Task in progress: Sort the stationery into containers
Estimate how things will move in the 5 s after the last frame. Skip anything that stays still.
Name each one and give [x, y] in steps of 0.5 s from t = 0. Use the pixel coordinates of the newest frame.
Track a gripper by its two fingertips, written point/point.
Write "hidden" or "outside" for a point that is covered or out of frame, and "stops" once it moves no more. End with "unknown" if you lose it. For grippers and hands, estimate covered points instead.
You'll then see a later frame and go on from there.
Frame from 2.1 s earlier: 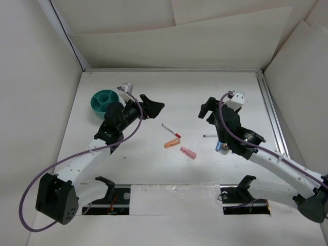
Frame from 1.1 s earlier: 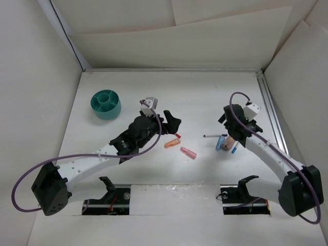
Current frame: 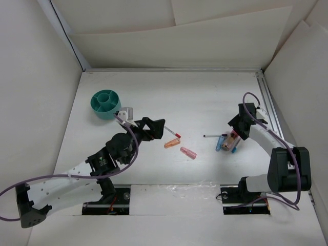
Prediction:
clear tube with pink cap: [231, 140] [230, 140] [228, 138] [221, 126] [193, 120] [168, 116] [169, 105] [164, 115] [163, 117] stops
translucent blue case: [220, 143] [220, 143] [215, 142] stops
robot's left gripper: [146, 120]/[165, 120] [147, 124]/[166, 124] [155, 127]/[174, 128] [165, 126]/[183, 130] [165, 125]/[182, 128] [153, 121]/[169, 120] [151, 119]/[167, 119] [158, 113]/[172, 114] [155, 112]/[170, 113] [158, 113]/[166, 113] [157, 112]/[165, 113]
robot's right gripper: [233, 126]/[240, 134] [232, 129]/[238, 135] [232, 129]/[237, 134] [226, 114]/[232, 119] [189, 109]/[196, 111] [163, 105]/[170, 104] [167, 95]/[172, 93] [161, 107]/[164, 105] [159, 109]/[162, 107] stops

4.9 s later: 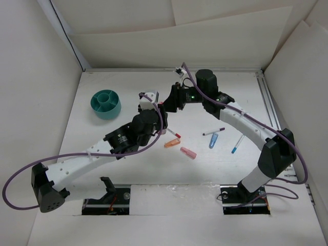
clear tube with pink cap: [162, 118] [159, 116] hidden hidden [96, 79] [96, 82] [95, 84] [96, 85] [96, 85] hidden hidden
robot's left gripper: [157, 112]/[166, 113] [154, 112]/[162, 111] [134, 103]/[142, 100] [114, 82]/[120, 77] [94, 80]/[100, 75] [94, 84]/[100, 80] [93, 86]/[99, 82] [94, 87]/[100, 83] [94, 87]/[100, 83] [93, 88]/[101, 82] [91, 82]/[96, 77]
robot's right gripper: [158, 110]/[160, 107] [161, 102]/[166, 100] [189, 88]/[199, 91] [190, 101]/[202, 105] [189, 102]/[201, 105] [188, 104]/[199, 106] [187, 105]/[198, 107] [185, 105]/[197, 107] [184, 106]/[196, 108] stops

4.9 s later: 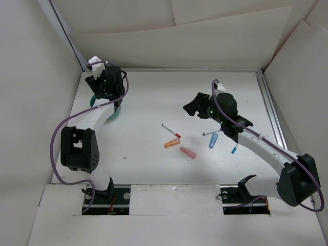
robot's left gripper: [90, 85]/[99, 78] [132, 77]/[133, 77] [161, 117]/[164, 117] [167, 126]/[173, 124] [166, 125]/[172, 123] [164, 127]/[168, 125] [163, 123]/[167, 122] [163, 123]/[166, 122] [164, 123]/[166, 123] [166, 117]/[167, 116] [146, 97]/[148, 95]
robot's right gripper: [184, 107]/[195, 108] [191, 107]/[191, 107] [201, 105]/[201, 105] [205, 101]/[209, 102] stops

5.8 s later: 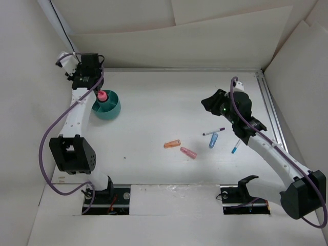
robot's left gripper: [79, 81]/[81, 79] [66, 84]/[68, 82] [72, 84]/[73, 83] [75, 88]/[76, 87] [77, 91]/[78, 90] [78, 92]/[80, 91] [78, 94]/[80, 92] [76, 88]/[80, 85] [117, 72]/[119, 70] [201, 113]/[205, 115] [221, 123]/[227, 128]
robot's right gripper: [202, 101]/[207, 102] [202, 101]/[206, 102] [201, 102]/[205, 103] [200, 101]/[205, 103] [200, 102]/[205, 103] [199, 101]/[204, 102] [199, 101]/[203, 103] [198, 101]/[203, 102] [212, 99]/[212, 99] [242, 86]/[248, 90] [243, 88]/[249, 93]

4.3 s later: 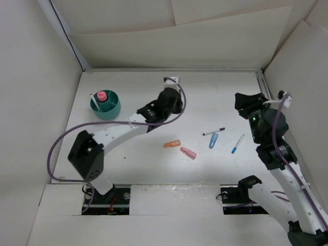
robot's left gripper: [180, 103]/[182, 103] [218, 124]/[225, 129] [220, 128]/[224, 133] [221, 128]/[225, 132] [220, 128]/[223, 130] [219, 126]/[221, 129] [217, 125]/[218, 126] [198, 97]/[200, 98] [143, 73]/[146, 72] [101, 67]/[102, 65] [76, 77]/[77, 76]
robot's right gripper: [237, 93]/[241, 96] [240, 90]/[246, 95] [245, 87]/[251, 91] [241, 87]/[247, 91] [240, 88]/[246, 92] [239, 88]/[245, 91] [238, 88]/[244, 91] [239, 89]/[245, 92] [217, 96]/[223, 100] [199, 106]/[205, 108] [199, 105]/[205, 107]

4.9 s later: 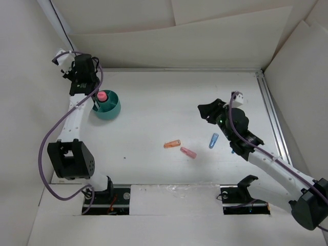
robot's left gripper: [75, 76]/[76, 74] [74, 81]/[76, 80] [75, 88]/[76, 87] [76, 89]/[77, 88] [80, 91]/[81, 90] [81, 91]/[82, 90] [80, 91]/[81, 90] [80, 91]/[82, 89] [80, 92]/[83, 90] [84, 74]/[86, 72] [183, 91]/[185, 91]
robot's right gripper: [199, 105]/[205, 107] [198, 106]/[204, 108] [198, 106]/[204, 108] [197, 107]/[203, 108] [197, 107]/[203, 108] [197, 107]/[203, 108] [196, 107]/[202, 109] [196, 108]/[202, 109] [196, 108]/[202, 109] [202, 107]/[202, 107] [255, 89]/[255, 89]

